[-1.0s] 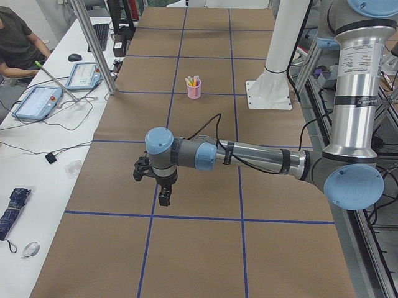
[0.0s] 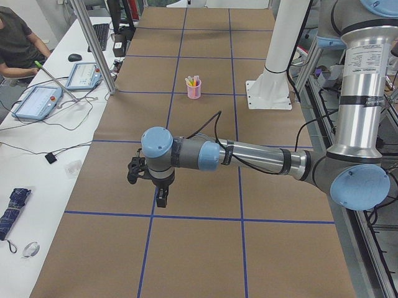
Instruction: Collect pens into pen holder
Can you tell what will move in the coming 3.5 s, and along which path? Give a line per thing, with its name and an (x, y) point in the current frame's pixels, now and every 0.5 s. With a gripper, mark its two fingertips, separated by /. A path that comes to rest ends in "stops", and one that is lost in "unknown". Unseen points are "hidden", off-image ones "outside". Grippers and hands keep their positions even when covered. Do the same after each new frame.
robot's left gripper: (164, 203)/(168, 182) (165, 206)/(169, 184) (166, 207)/(171, 185) (176, 210)/(180, 188) stops

